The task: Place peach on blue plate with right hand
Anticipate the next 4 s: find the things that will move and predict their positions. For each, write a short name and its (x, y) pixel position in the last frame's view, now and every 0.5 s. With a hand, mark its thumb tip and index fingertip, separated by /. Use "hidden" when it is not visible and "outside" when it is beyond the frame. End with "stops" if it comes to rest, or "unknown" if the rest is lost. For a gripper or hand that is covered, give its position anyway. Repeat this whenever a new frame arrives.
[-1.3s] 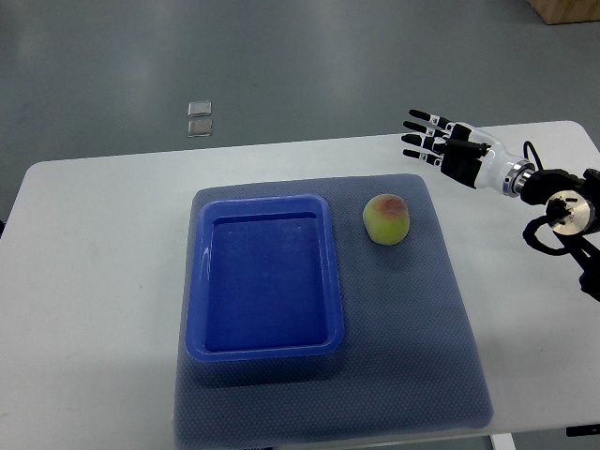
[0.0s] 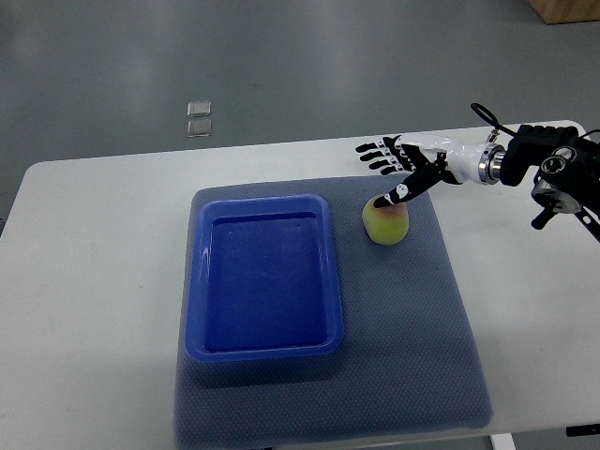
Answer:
yellow-red peach: (386, 219) (386, 219) (386, 219) (380, 216) (300, 207) (259, 244) (247, 280) (251, 290) (251, 292)
black and white robot hand: (376, 203)/(357, 149) (385, 229)/(357, 175) (391, 243)/(361, 188) (387, 240)/(360, 193) (315, 234)/(276, 186) (278, 269)/(231, 226) (269, 300)/(216, 264) (281, 290)/(222, 244) (297, 217)/(261, 158)

